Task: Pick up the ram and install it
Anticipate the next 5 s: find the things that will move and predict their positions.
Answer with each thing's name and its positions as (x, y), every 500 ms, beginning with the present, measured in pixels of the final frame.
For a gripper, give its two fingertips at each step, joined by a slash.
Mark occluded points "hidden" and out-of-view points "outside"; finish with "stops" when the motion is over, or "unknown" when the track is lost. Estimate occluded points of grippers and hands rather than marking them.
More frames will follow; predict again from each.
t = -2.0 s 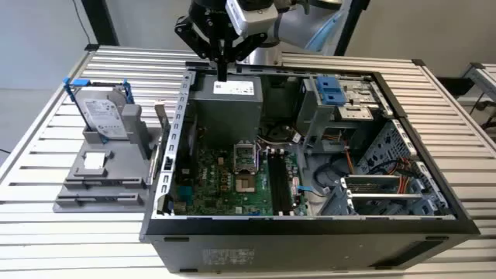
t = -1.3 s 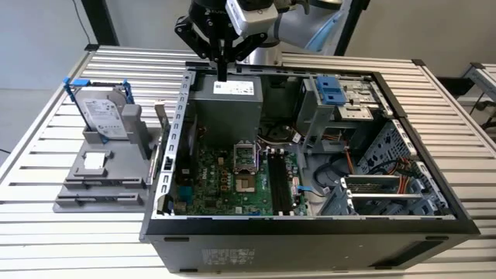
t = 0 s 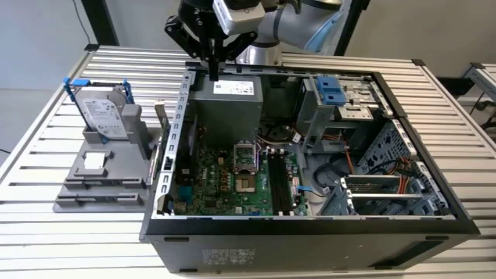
gripper: (216, 77)/(216, 77) (210, 77)/(210, 77) (204, 77)/(204, 77) (199, 77)/(199, 77) (193, 76)/(193, 76) (188, 76)/(188, 76) (185, 76)/(185, 76) (180, 76)/(180, 76) (176, 76)/(176, 76) (172, 76)/(172, 76) (168, 76)/(168, 76)

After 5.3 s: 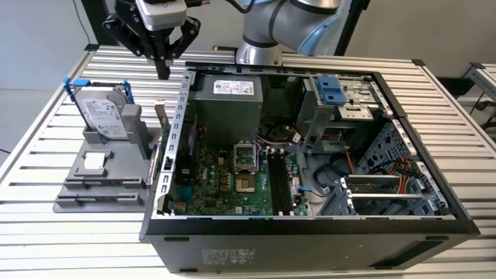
gripper: (166, 76)/(166, 76) (162, 75)/(162, 75) (157, 75)/(157, 75) (153, 75)/(153, 75) (149, 75)/(149, 75) (147, 75)/(147, 75) (147, 75)/(147, 75) (145, 75)/(145, 75) (135, 74)/(135, 74) (124, 74)/(124, 74) (113, 73)/(113, 73)

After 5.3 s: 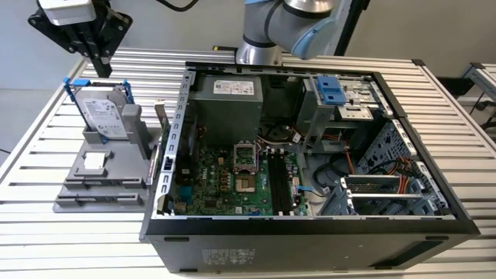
gripper: (107, 73)/(107, 73) (97, 72)/(97, 72) (85, 72)/(85, 72) (78, 71)/(78, 71) (76, 74)/(76, 74) (72, 81)/(72, 81) (67, 90)/(67, 90) (63, 99)/(63, 99) (61, 102)/(61, 102) (60, 103)/(60, 103) (55, 110)/(55, 110)

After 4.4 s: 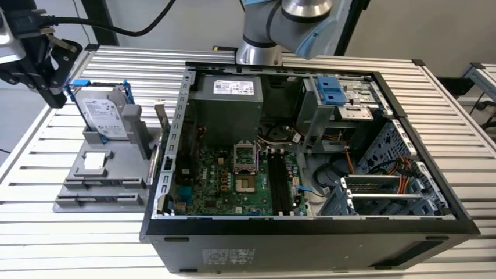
gripper: (60, 103)/(60, 103) (56, 109)/(56, 109) (52, 116)/(52, 116) (50, 118)/(50, 118) stops

